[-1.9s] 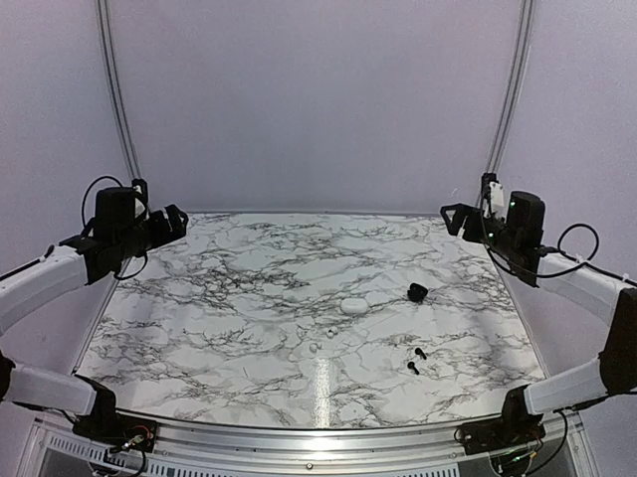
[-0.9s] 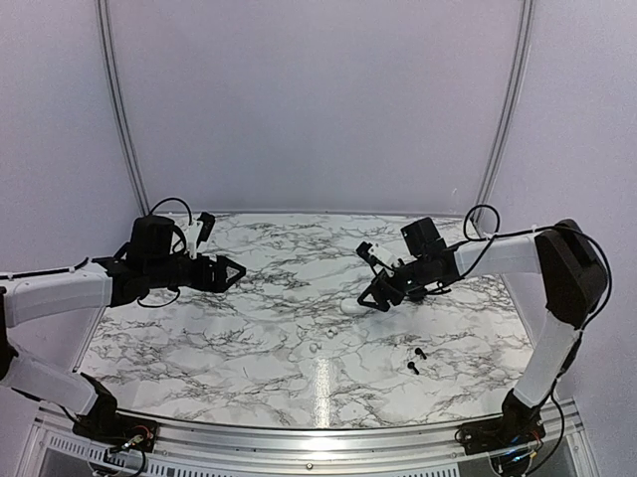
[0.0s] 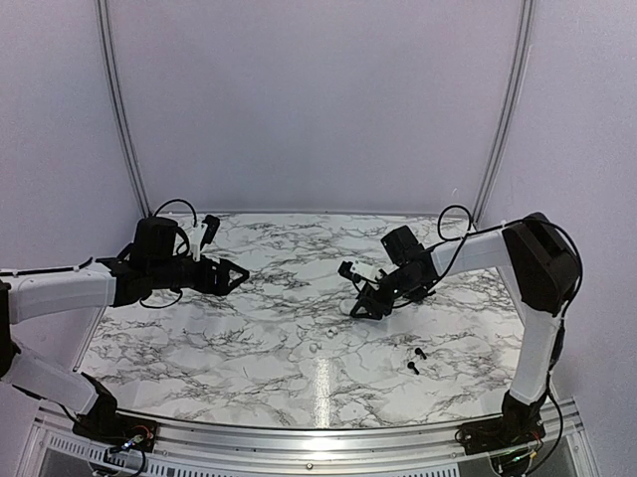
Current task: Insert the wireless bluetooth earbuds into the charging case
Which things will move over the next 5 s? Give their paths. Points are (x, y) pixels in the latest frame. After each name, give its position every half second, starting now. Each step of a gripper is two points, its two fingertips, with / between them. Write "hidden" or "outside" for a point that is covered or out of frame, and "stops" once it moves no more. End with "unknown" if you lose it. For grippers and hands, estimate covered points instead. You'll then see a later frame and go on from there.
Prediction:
white charging case: (353, 307) (346, 307) hidden hidden hidden (293, 314) (288, 304) (295, 300) (301, 298) (305, 296) (308, 299)
robot's left gripper: (222, 268)/(247, 275) (224, 269)/(249, 275) (246, 280)/(259, 283) (272, 314)/(277, 317) (289, 329)/(292, 331) (287, 321)/(288, 325) (279, 305)/(279, 314) (287, 302)/(287, 313) (297, 302)/(297, 313) stops
robot's right gripper: (352, 315)/(358, 301) (348, 315)/(353, 303) (314, 310)/(317, 290) (308, 324)/(308, 302) (305, 336)/(303, 313) (308, 338)/(309, 293) (314, 327)/(315, 293) (308, 319)/(304, 298) (308, 315)/(306, 300) stops

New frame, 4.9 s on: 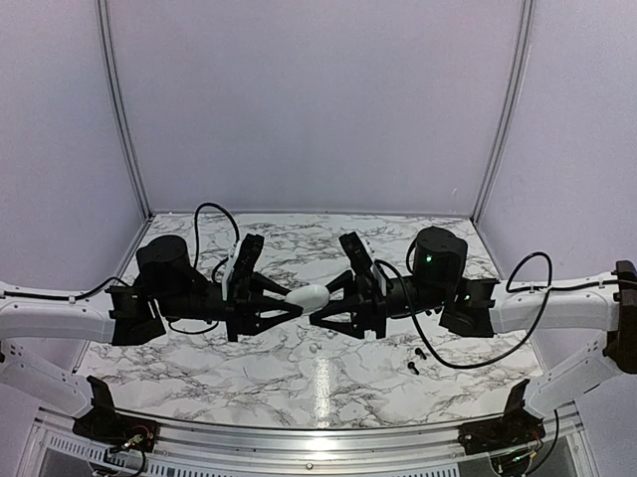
white charging case: (308, 299) (308, 298) (315, 300) (327, 303) (332, 308) (332, 315) (331, 318) (330, 319) (336, 312) (357, 296) (382, 283)
robot's left gripper: (300, 300)/(300, 311) (300, 299)/(301, 309) (300, 286)/(303, 307) (294, 270)/(300, 286) (276, 271)/(284, 281) (312, 288)/(318, 308) (318, 302)/(322, 324) (315, 302)/(320, 320) (307, 288)/(314, 306) (294, 274)/(303, 286) (316, 306)/(323, 311)
robot's right gripper: (311, 319)/(308, 303) (310, 312)/(308, 303) (314, 319)/(312, 309) (318, 320)/(317, 309) (354, 304)/(354, 295) (343, 325)/(343, 316) (333, 330)/(332, 320) (332, 331)/(332, 321) (333, 332)/(332, 323) (360, 311)/(361, 303) (383, 296)/(384, 289)

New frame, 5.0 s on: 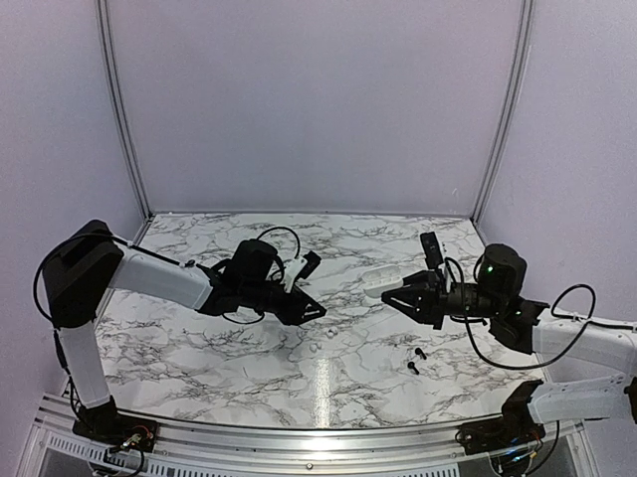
white charging case: (382, 282) (382, 285) (382, 286) (382, 287) (382, 291) (365, 299) (353, 306) (349, 308) stops
white earbud: (330, 333) (330, 333) (330, 333) hidden hidden hidden (324, 312) (334, 310) (340, 309) stops
robot's left gripper: (317, 307)/(323, 313) (322, 325)/(328, 330) (329, 326)/(335, 331) (336, 330)/(337, 331) (316, 320)/(317, 321) (304, 298)/(305, 300) (317, 313)/(317, 316) (328, 309)/(329, 311) stops
robot's right gripper: (383, 296)/(384, 289) (384, 299)/(385, 293) (384, 300)/(385, 294) (384, 300)/(385, 294) (384, 306)/(384, 299) (371, 326)/(369, 316) (355, 326)/(353, 316) stops

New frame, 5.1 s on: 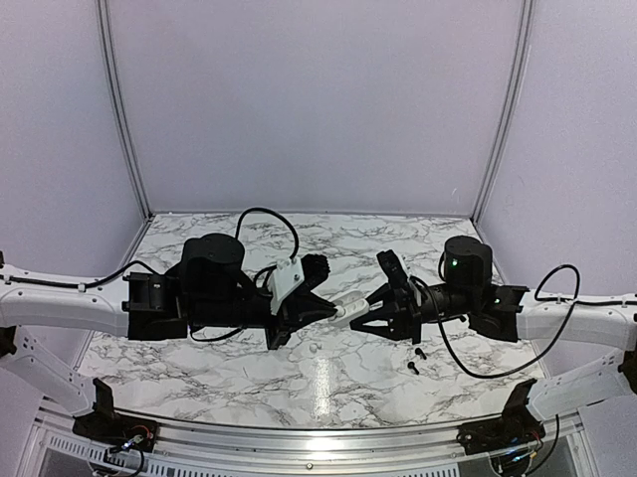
white charging case: (348, 309) (348, 310) (349, 312) (349, 311) (348, 308) (349, 307) (349, 308) (349, 307) (351, 305) (363, 295) (369, 293)
white earbud: (339, 311) (342, 314) (343, 317) (342, 317) (341, 314) (341, 313) (341, 314) (341, 313) (343, 311) (355, 300) (361, 298)
robot's left gripper: (333, 310)/(333, 312) (336, 314)/(337, 316) (338, 316)/(339, 319) (337, 312)/(340, 323) (332, 309)/(333, 316) (330, 310)/(331, 313) (333, 310)/(334, 313) (333, 310)/(334, 313) (326, 303)/(329, 315) (292, 306)/(298, 314) (302, 326)/(308, 331)
robot's right gripper: (351, 325)/(349, 315) (351, 325)/(349, 315) (352, 327)/(350, 318) (352, 328)/(350, 318) (351, 325)/(349, 315) (351, 324)/(349, 314) (351, 324)/(349, 314) (352, 326)/(351, 316) (353, 319)/(352, 310) (366, 308)/(366, 300) (372, 307)/(372, 299)

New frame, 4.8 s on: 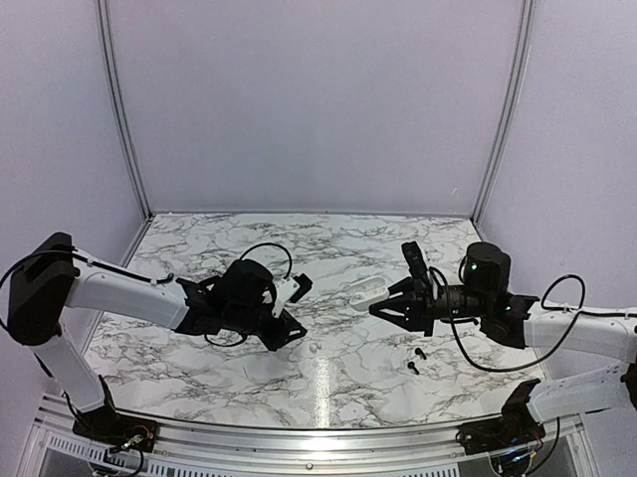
white charging case: (368, 293) (370, 292) (371, 294) (371, 294) (371, 294) (365, 301) (344, 316) (332, 324) stops
white earbud: (360, 298) (362, 297) (363, 299) (363, 299) (363, 299) (357, 307) (337, 323) (326, 330) (323, 333) hidden hidden
white earbud: (315, 348) (315, 348) (315, 348) hidden hidden hidden (316, 303) (329, 314) (335, 318) stops
robot's left gripper: (297, 326)/(304, 332) (306, 328)/(312, 332) (308, 336)/(314, 341) (316, 341)/(322, 346) (317, 346)/(320, 349) (308, 332)/(311, 336) (309, 300)/(311, 306) (327, 315)/(329, 321) (330, 316)/(332, 322) (333, 317)/(335, 324) (332, 313)/(338, 329)
robot's right gripper: (371, 308)/(371, 300) (373, 307)/(373, 299) (373, 308)/(374, 300) (374, 309)/(374, 301) (374, 309)/(374, 301) (374, 311)/(374, 303) (346, 333)/(345, 325) (333, 340)/(332, 331) stops

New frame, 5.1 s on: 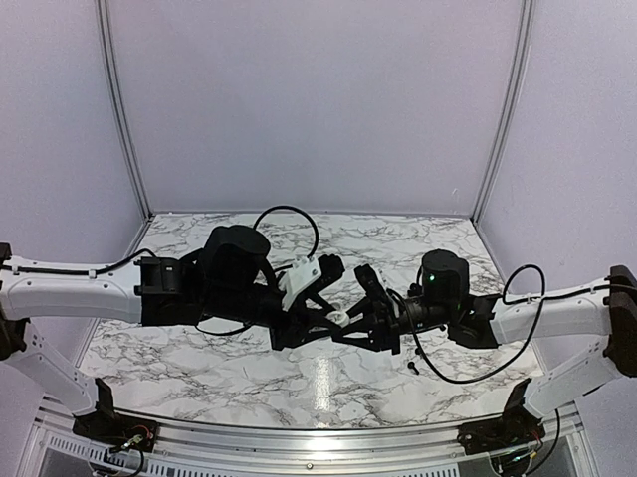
white charging case: (330, 324) (330, 327) (326, 330) (324, 331) (324, 332) (326, 334) (325, 329) (323, 317) (319, 318) stops
robot's left gripper: (331, 310)/(337, 328) (318, 302)/(323, 317) (313, 320)/(315, 330) (320, 322)/(322, 331) (309, 304)/(312, 314) (319, 326)/(320, 333) (309, 315)/(316, 340) (296, 289)/(308, 323) (306, 300)/(316, 333) (313, 309)/(319, 334) (310, 311)/(315, 332)
robot's right gripper: (333, 338)/(331, 328) (333, 340)/(331, 331) (329, 342)/(329, 334) (328, 344)/(328, 336) (329, 344)/(328, 336) (329, 345)/(328, 337) (328, 341)/(328, 333) (324, 328)/(325, 322) (320, 329)/(321, 325) stops

